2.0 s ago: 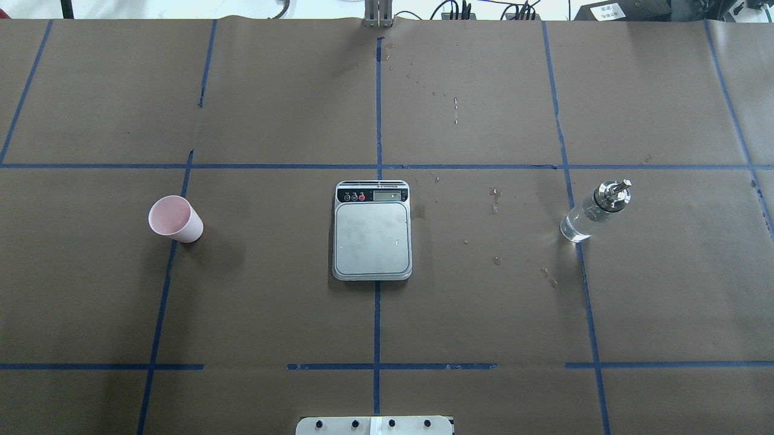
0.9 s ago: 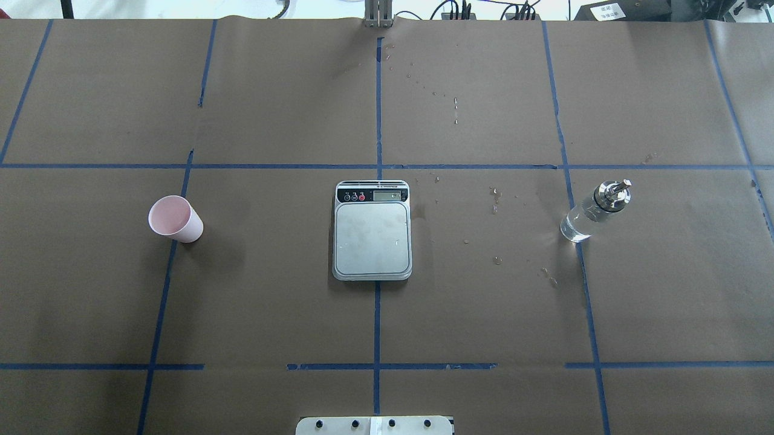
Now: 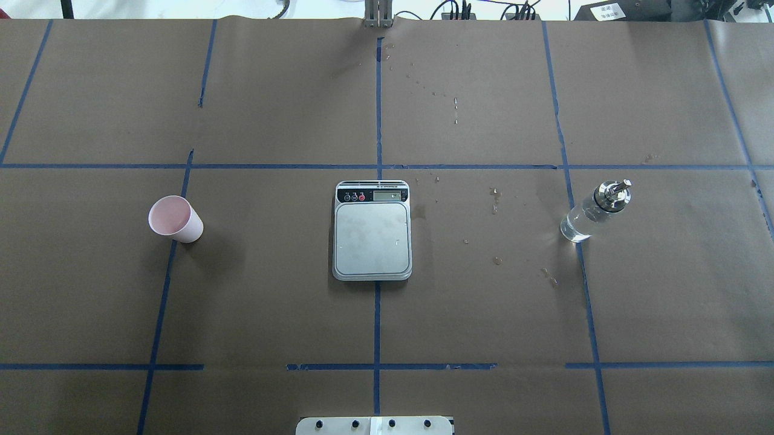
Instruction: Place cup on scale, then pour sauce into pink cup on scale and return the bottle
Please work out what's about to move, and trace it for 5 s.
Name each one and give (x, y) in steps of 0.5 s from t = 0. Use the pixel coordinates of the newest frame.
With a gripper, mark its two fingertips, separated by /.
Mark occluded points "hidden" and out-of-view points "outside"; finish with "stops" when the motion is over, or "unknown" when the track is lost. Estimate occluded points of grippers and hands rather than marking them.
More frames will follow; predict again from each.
pink cup: (177, 219) (177, 219) (177, 219) (177, 219) (177, 218) (182, 215) (213, 205) (286, 196) (342, 200) (353, 209) (364, 218)
robot's left gripper: outside (34, 88)/(76, 104) (106, 155)/(149, 153) (128, 189)/(165, 186) (137, 209)/(166, 208) (152, 211)/(154, 211) (179, 197)/(180, 197) (265, 193)/(267, 192) (328, 193)/(329, 193) (340, 207)/(342, 207) (343, 213)/(347, 212)

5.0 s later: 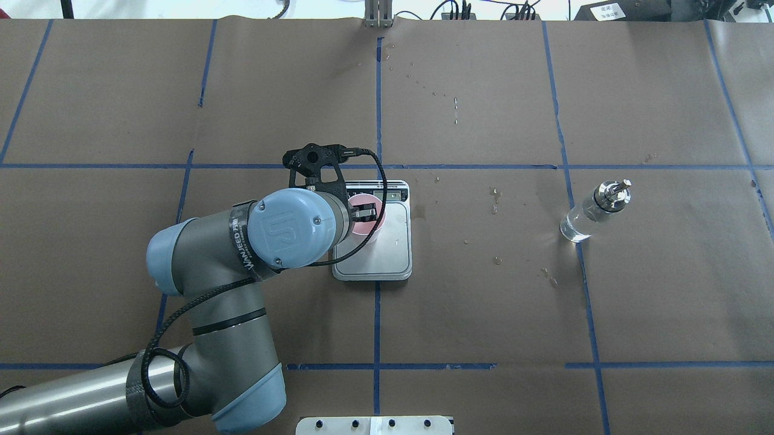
robot's left gripper: (343, 213)/(347, 212) (334, 214)/(356, 212) (282, 194)/(335, 197) (127, 124)/(184, 146) outside outside outside stops
robot's right gripper: outside outside outside outside (716, 151)/(762, 149) (654, 191)/(698, 190) (610, 237)/(656, 234) (578, 257)/(623, 251) (572, 245)/(616, 239) (578, 232)/(624, 227) (573, 217)/(620, 212)

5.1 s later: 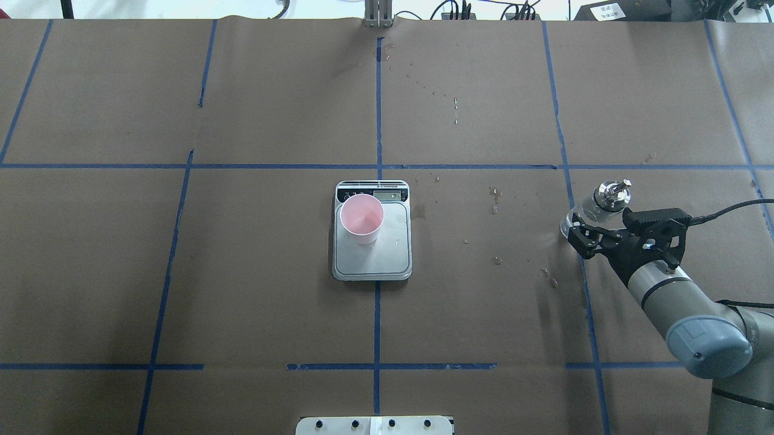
clear glass bottle with metal spout: (594, 213) (594, 213) (594, 213) (592, 204) (588, 182) (587, 158) (574, 134) (537, 116) (502, 128) (463, 140) (449, 144)
robot's right gripper: (574, 215)/(621, 211) (574, 210)/(620, 205) (574, 206)/(620, 202) (573, 195)/(606, 191) (570, 176)/(605, 167) (578, 152)/(615, 139) (554, 140)/(590, 122) (512, 120)/(548, 98) (475, 140)/(502, 115) (448, 148)/(461, 123) (436, 152)/(436, 128)

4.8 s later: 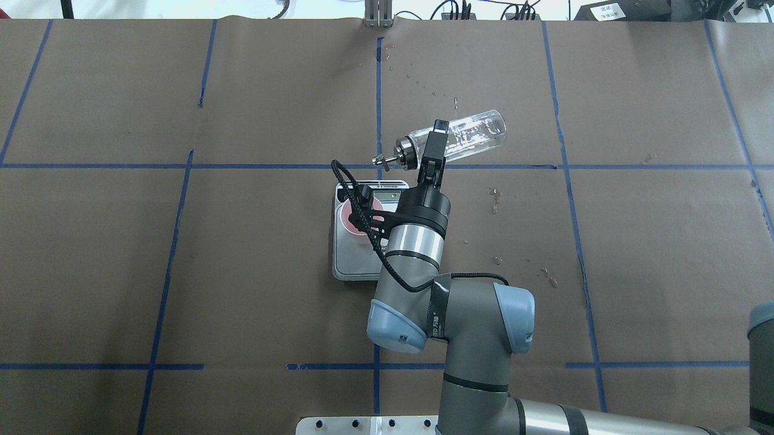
clear glass bottle with metal spout: (450, 140) (449, 151) (451, 153) (451, 153) (451, 153) (451, 153) (450, 153) (446, 155) (438, 163) (462, 176) (497, 192)
robot's right gripper: (437, 148)/(441, 124) (441, 160)/(438, 139) (443, 162)/(439, 142) (443, 162)/(438, 142) (442, 162)/(438, 142) (443, 162)/(438, 142) (442, 162)/(438, 142) (436, 163)/(443, 141) (414, 167)/(439, 146) (395, 153)/(435, 140) (438, 173)/(478, 163)

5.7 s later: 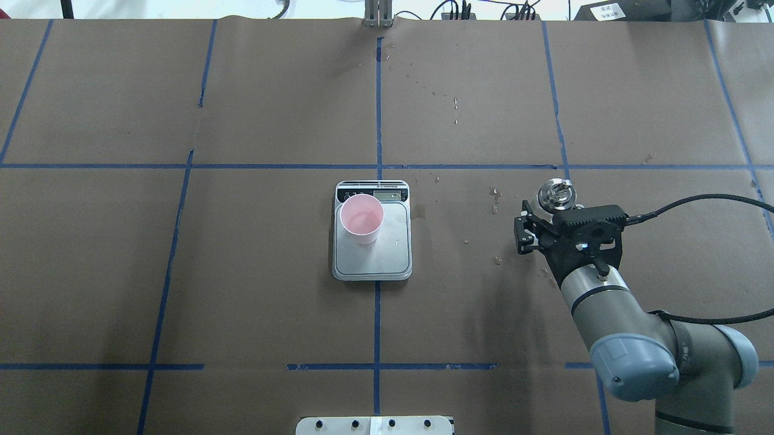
clear glass bottle with metal spout: (545, 214) (555, 218) (565, 222) (567, 222) (569, 221) (571, 220) (571, 223) stops
robot's right gripper: (526, 204)/(562, 199) (542, 215)/(577, 211) (547, 214)/(583, 210) (550, 212)/(585, 209) (551, 212)/(586, 209) (553, 213)/(589, 210) (554, 213)/(589, 210) (554, 214)/(592, 211) (550, 216)/(598, 212) (550, 217)/(600, 213) (553, 230)/(601, 228)

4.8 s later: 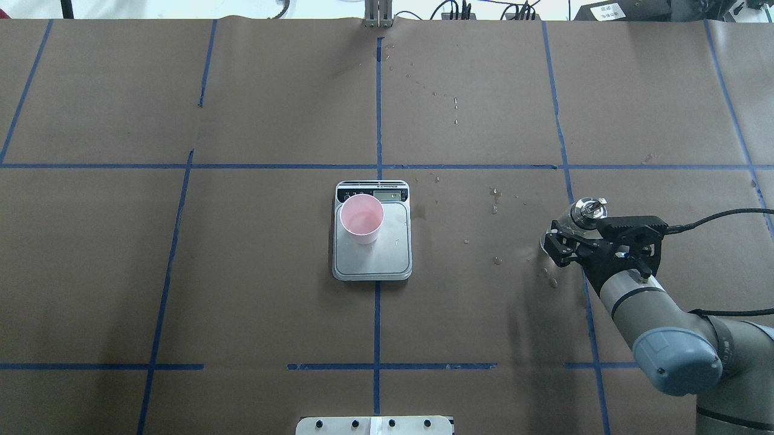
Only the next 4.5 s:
robot's right gripper: (554, 224)/(602, 222) (549, 242)/(597, 240) (588, 262)/(635, 255) (634, 250)/(682, 237) (699, 227)/(747, 209) outside outside outside outside outside

